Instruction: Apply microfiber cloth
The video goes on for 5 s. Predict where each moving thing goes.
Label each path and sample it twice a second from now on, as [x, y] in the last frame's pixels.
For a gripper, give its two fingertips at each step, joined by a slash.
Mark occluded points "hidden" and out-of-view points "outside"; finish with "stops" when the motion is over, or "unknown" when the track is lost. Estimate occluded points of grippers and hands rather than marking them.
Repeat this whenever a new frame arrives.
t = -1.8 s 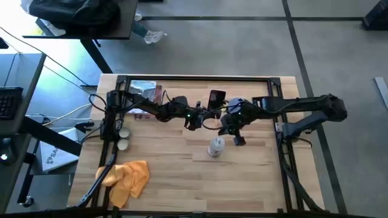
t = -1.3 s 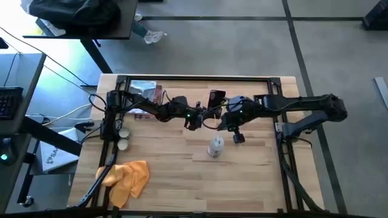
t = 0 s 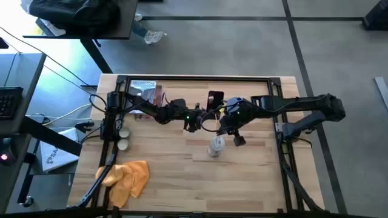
pink smartphone: [215, 105] [215, 107] [215, 110] [216, 111] [216, 105] [217, 100] [214, 92] [212, 88] [207, 90] [196, 101] [191, 126]
left gripper: [218, 114]/[217, 116] [218, 116]/[217, 118] [218, 118]/[217, 120] [218, 119]/[217, 121] [219, 115]/[218, 117] [220, 110]/[219, 112] [219, 101]/[219, 103] [218, 94]/[218, 97] [212, 91]/[212, 94] [203, 98]/[203, 101] [197, 126]/[197, 129]
right gripper: [219, 129]/[226, 135] [219, 129]/[226, 135] [219, 129]/[226, 135] [219, 129]/[226, 135] [219, 129]/[226, 135] [219, 129]/[226, 135] [219, 129]/[226, 135] [219, 127]/[226, 133] [218, 127]/[225, 134] [218, 135]/[223, 143] [220, 147]/[222, 159]

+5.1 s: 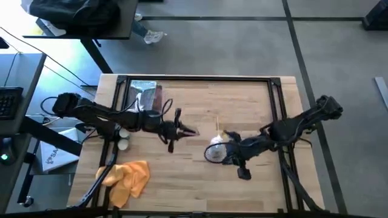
pink smartphone: [190, 131] [178, 158] [167, 172] [156, 179] [155, 177] [157, 173] [158, 169] [160, 165] [166, 165] [173, 160] [175, 158]
white spray can: [216, 145] [216, 145] [217, 143] [220, 139] [229, 133] [238, 127] [248, 120] stops
left gripper: [196, 133]/[196, 135] [185, 156]/[184, 160] [174, 170]/[173, 174] [163, 178]/[162, 181] [162, 176]/[161, 179] [163, 171]/[162, 175] [164, 167]/[163, 170] [166, 163]/[166, 167] [171, 160]/[171, 165] [178, 154]/[179, 159] [180, 154]/[181, 158]
right gripper: [220, 149]/[222, 162] [218, 162]/[226, 167] [216, 160]/[227, 162] [214, 148]/[226, 150] [221, 140]/[233, 142] [230, 134]/[242, 136] [239, 127]/[251, 130] [218, 147]/[228, 142] [195, 155]/[193, 167] [184, 154]/[184, 163] [182, 153]/[182, 161]

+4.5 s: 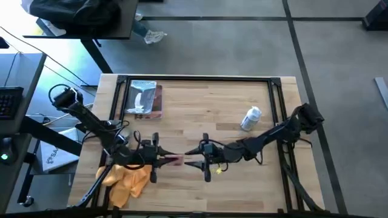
pink smartphone: [173, 160] [175, 158] [176, 157] [176, 154] [178, 154] [179, 153] [180, 154] [186, 154] stops
orange microfiber cloth: [124, 182] [124, 182] [124, 182] [124, 182] [124, 182] [124, 182] [124, 182] [124, 182] [125, 181] [127, 181] [134, 175]
left gripper: [178, 154]/[179, 159] [180, 154]/[181, 158] [181, 153]/[182, 157] [180, 151]/[180, 156] [182, 150]/[182, 154] [183, 149]/[182, 154] [182, 150]/[181, 156] [167, 155]/[165, 165] [152, 162]/[151, 170] [138, 169]/[140, 173] [135, 168]/[139, 170]
right gripper: [184, 154]/[184, 163] [182, 153]/[182, 161] [180, 152]/[180, 159] [178, 151]/[178, 157] [178, 151]/[178, 157] [179, 151]/[179, 156] [179, 152]/[179, 156] [186, 152]/[185, 156] stops

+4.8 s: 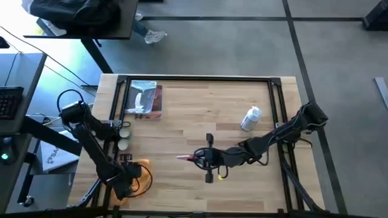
pink smartphone: [188, 158] [186, 149] [183, 140] [181, 131] stops
orange microfiber cloth: [127, 180] [144, 167] [161, 154] [178, 141] [178, 138] [177, 136] [179, 138] [182, 143] [184, 148] [176, 138] [180, 147]
left gripper: [129, 173]/[133, 175] [145, 161]/[148, 163] [161, 149]/[162, 151] [176, 137]/[177, 139] [175, 136]/[176, 138] [174, 134]/[175, 136] [174, 136]/[176, 138] [176, 139]/[178, 141] [178, 143]/[179, 145] [170, 134]/[171, 136] [174, 143]/[175, 145]
right gripper: [187, 156]/[187, 159] [185, 147]/[185, 150] [183, 138]/[183, 141] [181, 130]/[181, 133] [181, 129]/[181, 132] [181, 129]/[181, 132] stops

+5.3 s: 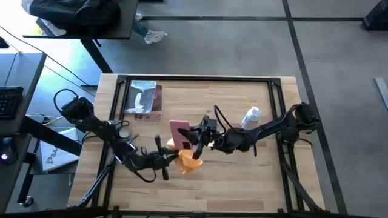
pink smartphone: [181, 135] [181, 131] [178, 136] [178, 131] [178, 130] [178, 133] [179, 136] [181, 139] [185, 142] [190, 144] [195, 144]
orange microfiber cloth: [185, 156] [178, 156] [188, 161] [191, 154] [190, 149] [182, 146] [175, 144] [175, 144] [182, 147] [182, 150] [181, 152]
left gripper: [179, 152]/[179, 154] [171, 151]/[172, 153] [181, 149]/[182, 151] [187, 146]/[187, 149] [184, 139]/[184, 141] [179, 138]/[179, 140] [173, 137]/[174, 140] [176, 137]/[176, 140] [184, 140]/[184, 143] [182, 144]/[182, 146] [178, 143]/[178, 145]
right gripper: [178, 129]/[179, 132] [177, 125]/[178, 128] [175, 131]/[176, 134] [175, 125]/[176, 128] [175, 124]/[176, 128] [176, 129]/[177, 132] [177, 134]/[177, 137] [178, 138]/[178, 141] [182, 140]/[181, 144] [186, 142]/[186, 145] [189, 142]/[189, 145]

